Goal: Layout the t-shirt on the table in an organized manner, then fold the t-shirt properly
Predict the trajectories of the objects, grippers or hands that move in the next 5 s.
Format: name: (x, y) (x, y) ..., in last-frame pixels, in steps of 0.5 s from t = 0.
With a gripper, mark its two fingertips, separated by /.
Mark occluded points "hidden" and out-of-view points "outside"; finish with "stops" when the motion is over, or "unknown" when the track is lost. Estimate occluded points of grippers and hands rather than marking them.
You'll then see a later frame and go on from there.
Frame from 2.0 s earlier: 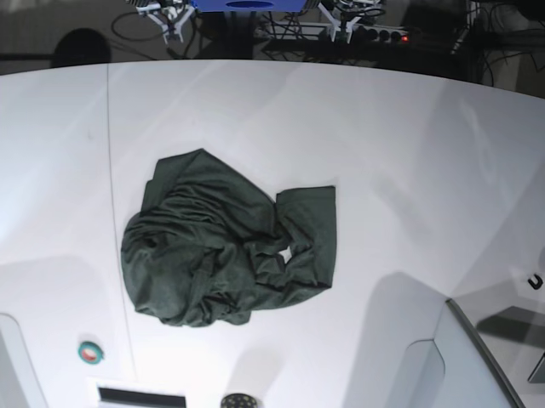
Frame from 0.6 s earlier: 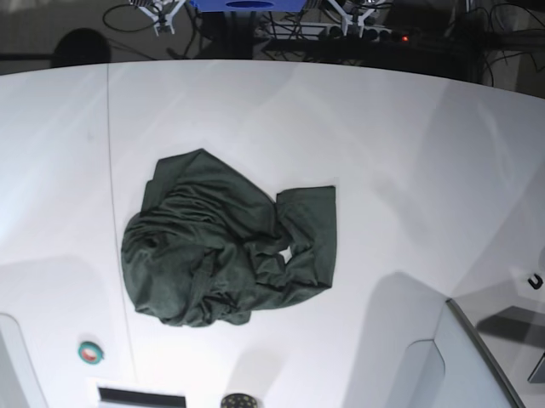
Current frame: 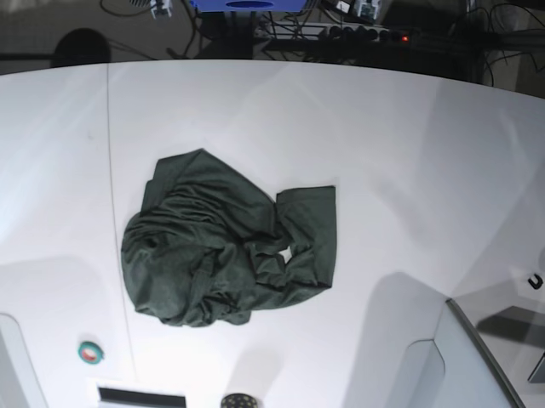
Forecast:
dark green t-shirt: (224, 245) (224, 245) (224, 245) (224, 245) (224, 245) (224, 245) (221, 219) (218, 199) stops
robot's left gripper: outside outside (425, 58)/(425, 58) (412, 123)/(412, 123) (420, 144)/(409, 145) (420, 146)/(407, 147) (419, 148)/(407, 150) (420, 150)/(407, 152) (424, 145)/(411, 146) stops
robot's right gripper: outside outside (116, 53)/(116, 53) (149, 148)/(114, 145) (157, 183)/(124, 176) (173, 189)/(142, 182) (168, 153)/(167, 153) (172, 126)/(154, 126) (208, 208)/(181, 211) (227, 215)/(200, 218) (210, 212)/(204, 213)

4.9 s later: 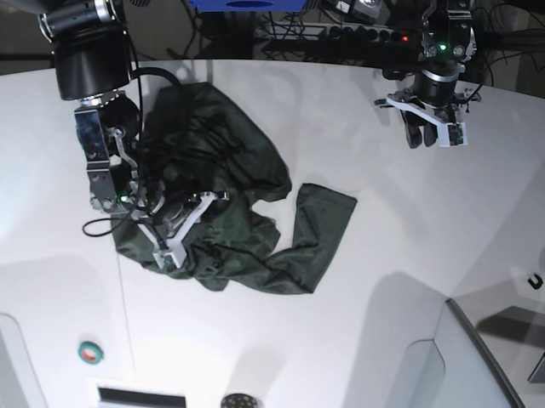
dark green t-shirt: (218, 199) (218, 198) (213, 198) (206, 197) (202, 196) (201, 196) (234, 208) (246, 209) (249, 207) (249, 203) (249, 239)
robot's left gripper: (425, 141)/(412, 143) (425, 141)/(412, 142) (425, 143)/(412, 145) (424, 140)/(410, 140) (345, 157)/(331, 154) (242, 165)/(242, 165) (334, 180)/(334, 180) (369, 180)/(368, 180) (373, 169)/(345, 164) (369, 156)/(366, 156) (406, 287)/(403, 287)
robot's right gripper: (211, 215)/(203, 216) (164, 228)/(162, 228) (86, 218)/(84, 218) (54, 209)/(52, 208) (34, 193)/(17, 186) (59, 219)/(38, 214) (121, 198)/(99, 200) (138, 154)/(113, 164) (159, 143)/(136, 154) (149, 144)/(147, 145) (124, 242)/(121, 243)

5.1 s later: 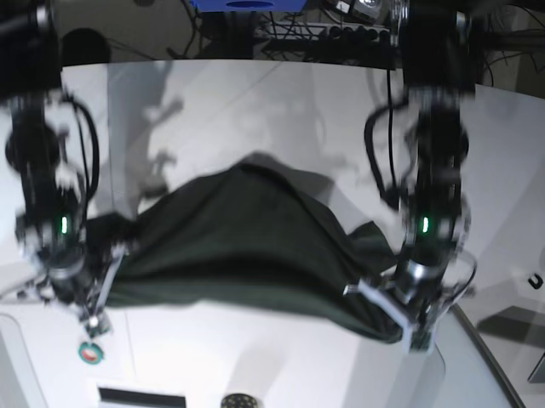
dark green t-shirt: (249, 248) (243, 269) (243, 269) (243, 269) (243, 269) (236, 267) (218, 255) (217, 256) (216, 256) (215, 252) (226, 258)
robot's left gripper: (405, 322)/(402, 322) (432, 256)/(379, 263) (443, 158)/(392, 157) (440, 146)/(396, 159) (442, 146)/(398, 160) (444, 142)/(400, 155) (444, 142)/(401, 155) (455, 140)/(411, 151) stops
robot's right gripper: (107, 286)/(105, 287) (96, 258)/(68, 264) (112, 252)/(88, 246) (110, 259)/(90, 247) (116, 251)/(113, 250) (72, 234)/(71, 234) (34, 228)/(29, 224) (157, 204)/(129, 195) (160, 207)/(144, 189) (139, 181)/(138, 181) (153, 277)/(152, 276)

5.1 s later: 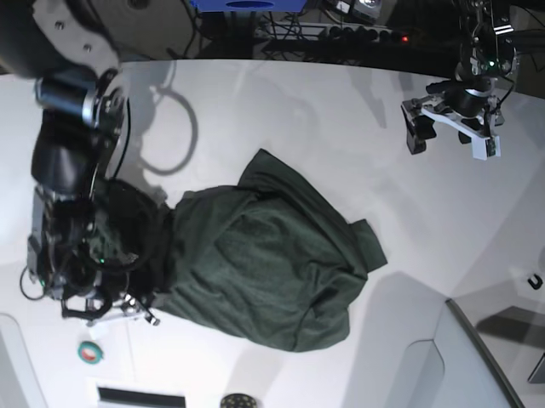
dark green t-shirt: (228, 259) (228, 260) (228, 260) (228, 258) (220, 237) (215, 226) (215, 226) (215, 226) (215, 224) (219, 221) (227, 216)
robot's left gripper: (459, 140)/(414, 149) (463, 135)/(417, 142) (464, 136)/(417, 143) (472, 128)/(426, 136) (490, 129)/(445, 140) (395, 173)/(344, 170) (299, 186)/(298, 186) (289, 185)/(289, 185) (305, 161)/(305, 161) (300, 162)/(300, 162) (373, 147)/(373, 147)
robot's right gripper: (163, 299)/(158, 294) (204, 204)/(180, 199) (202, 220)/(179, 212) (207, 213)/(206, 213) (208, 138)/(207, 138) (199, 104)/(198, 104) (197, 106)/(196, 106) (196, 106)/(196, 106) (197, 95)/(196, 95) (196, 96)/(196, 96) (222, 104)/(221, 105)

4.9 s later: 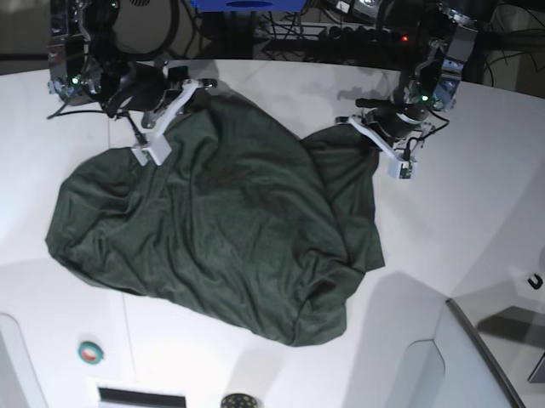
dark green t-shirt: (225, 218) (235, 208) (238, 205) (239, 205) (243, 206) (240, 205) (238, 204) (237, 204) (245, 206) (252, 208) (254, 208)
robot's left gripper: (364, 149)/(364, 149) (443, 146)/(443, 146) (451, 155)/(451, 155) (430, 155)/(430, 155) (429, 151)/(429, 151) (447, 141)/(447, 141) (442, 138)/(442, 138) (442, 135)/(442, 135) (441, 135)/(441, 135) (443, 127)/(443, 127) (444, 129)/(444, 129)
robot's right gripper: (209, 108)/(209, 108) (249, 99)/(248, 99) (136, 141)/(127, 139) (93, 156)/(93, 156) (85, 200)/(85, 200) (114, 161)/(95, 154) (104, 179)/(94, 173) (90, 155)/(89, 155) (91, 203)/(90, 202) (215, 238)/(202, 237) (114, 202)/(103, 197)

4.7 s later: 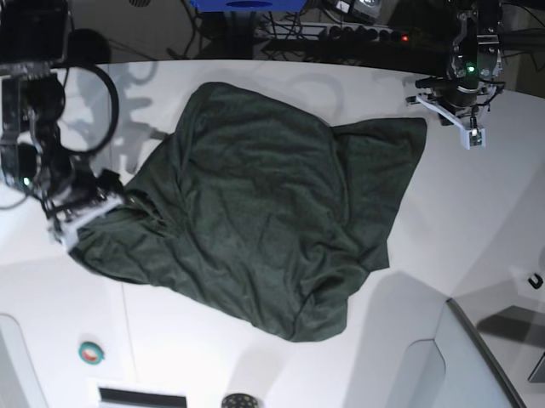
dark green t-shirt: (254, 208) (254, 208) (254, 208) (254, 208) (254, 208) (254, 208) (254, 208) (250, 208) (237, 200) (227, 194) (225, 194)
robot's left gripper: (445, 122)/(445, 122) (444, 131)/(444, 131) (444, 129)/(444, 129) (444, 129)/(444, 129) (444, 129)/(444, 129) (444, 129)/(444, 129) (444, 129)/(444, 129) (444, 129)/(444, 129) (440, 148)/(440, 148) (416, 157)/(416, 157) (420, 147)/(420, 147)
robot's right gripper: (136, 209)/(123, 204) (119, 205)/(108, 200) (122, 212)/(104, 203) (129, 216)/(126, 215) (124, 206)/(114, 202) (127, 218)/(111, 210) (132, 210)/(117, 202) (110, 198)/(109, 198) (60, 173)/(60, 172) (59, 162)/(45, 152) (119, 196)/(99, 190)

